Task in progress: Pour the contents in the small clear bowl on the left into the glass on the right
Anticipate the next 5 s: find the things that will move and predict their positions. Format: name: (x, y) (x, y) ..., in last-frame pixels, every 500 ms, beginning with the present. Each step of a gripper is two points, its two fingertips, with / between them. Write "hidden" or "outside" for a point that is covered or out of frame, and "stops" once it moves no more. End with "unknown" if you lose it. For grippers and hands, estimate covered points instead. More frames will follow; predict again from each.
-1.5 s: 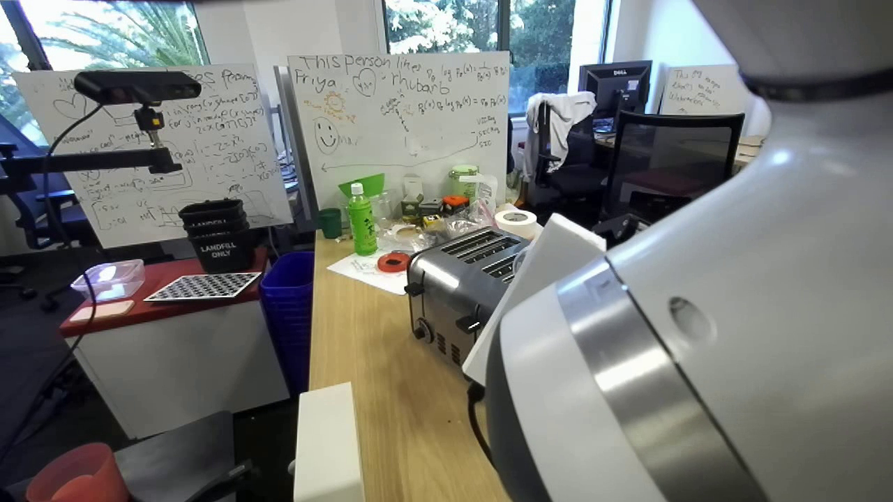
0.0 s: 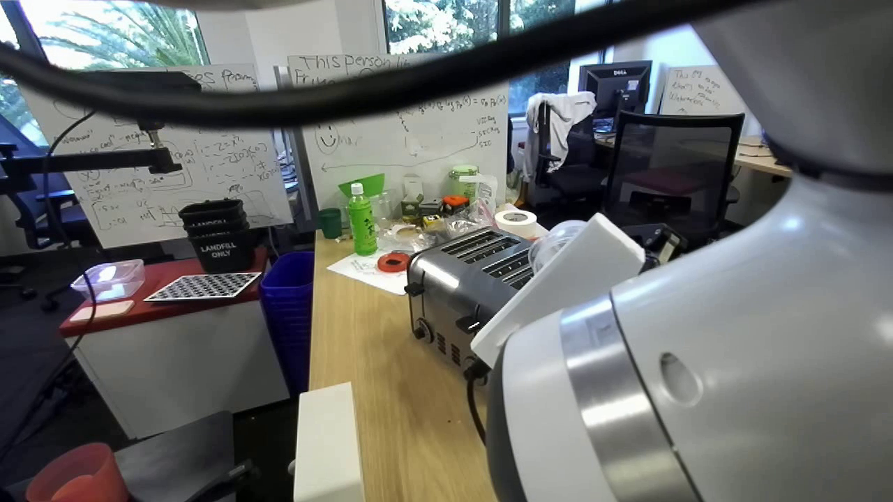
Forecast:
small clear plastic bowl: (565, 257) (567, 260) (568, 264) (569, 266) (570, 264) (571, 261) (568, 259) (562, 251) (557, 242) (551, 234) (529, 221)
pile of tan nuts: hidden hidden hidden hidden hidden hidden (553, 366) (553, 392) hidden hidden hidden
black two-finger gripper: (578, 265)/(589, 268) (579, 270)/(590, 274) (580, 275)/(591, 280) (580, 279)/(592, 284) (581, 277)/(592, 283) (581, 275)/(592, 282) (578, 274)/(589, 280) (575, 268)/(587, 274) (571, 257)/(582, 262) (566, 246)/(578, 251) (546, 231)/(557, 234)

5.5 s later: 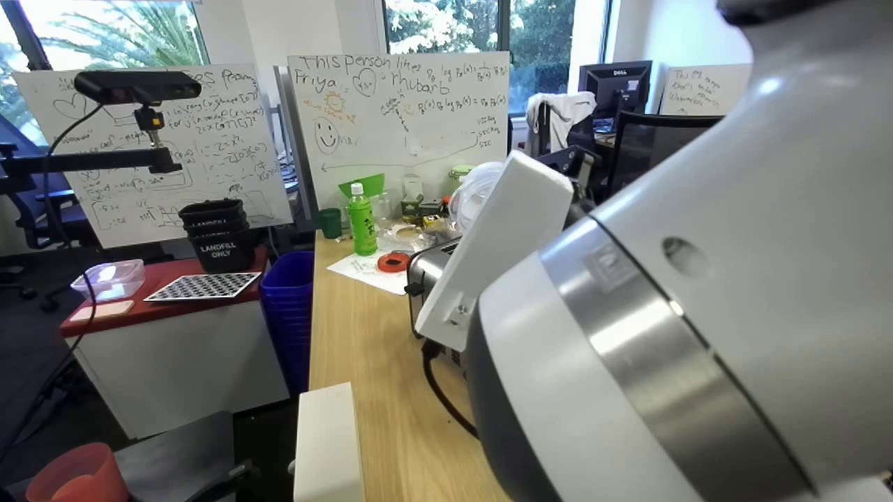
small clear plastic bowl: (487, 202) (449, 208) hidden hidden hidden hidden hidden (445, 432) (428, 474) (421, 498) hidden
black two-finger gripper: (505, 211)/(516, 211) (467, 213)/(478, 210) (444, 248)/(455, 243) (435, 297)/(444, 289) (435, 324)/(442, 314) (433, 335)/(439, 324) (434, 366)/(438, 355) (443, 411)/(446, 400) (427, 462)/(431, 450) (418, 495)/(422, 489) (416, 488)/(420, 482)

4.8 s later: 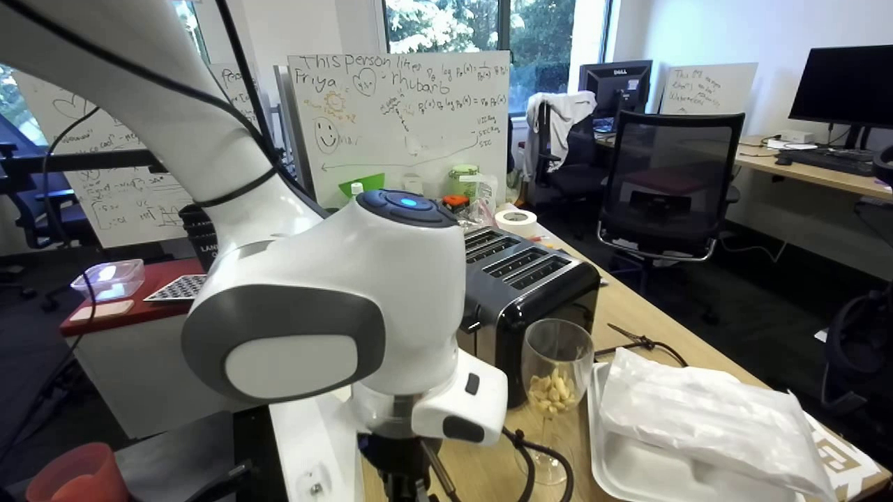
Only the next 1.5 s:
black two-finger gripper: (413, 501)/(417, 501) (421, 466)/(425, 453) (429, 430)/(433, 403) (437, 396)/(441, 357)

